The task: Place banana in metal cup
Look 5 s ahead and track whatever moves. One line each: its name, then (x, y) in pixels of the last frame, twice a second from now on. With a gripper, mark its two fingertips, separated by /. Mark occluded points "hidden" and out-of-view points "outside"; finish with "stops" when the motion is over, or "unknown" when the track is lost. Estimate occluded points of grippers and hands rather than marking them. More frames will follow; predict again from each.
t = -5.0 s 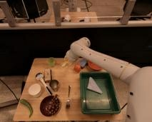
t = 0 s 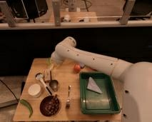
yellow banana: (52, 66) (50, 67) (49, 68) (48, 69) (49, 71) (49, 75) (49, 78) (49, 79) (51, 81) (52, 82) (52, 82)
robot's right gripper: (53, 65)/(51, 64) (51, 66)/(50, 65) (49, 66)/(48, 66) (49, 67)/(48, 67) (50, 69)/(48, 69) (50, 73)/(49, 72) (49, 77)/(48, 76) (49, 79)/(48, 79) (50, 82)/(49, 81) (51, 83)/(49, 82) (56, 85)/(45, 80)

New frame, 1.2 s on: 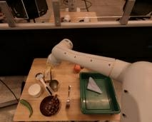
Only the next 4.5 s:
yellow banana: (48, 68) (48, 69) (49, 72) (49, 76) (49, 78) (50, 80) (51, 82) (52, 82) (52, 83) (53, 84)
robot's right gripper: (49, 67)/(48, 66) (49, 68)/(48, 67) (50, 71)/(49, 70) (50, 74)/(48, 74) (49, 78)/(48, 77) (50, 80)/(48, 80) (51, 82)/(49, 82) (53, 84)/(47, 81) (58, 85)/(43, 79) (59, 85)/(43, 79)

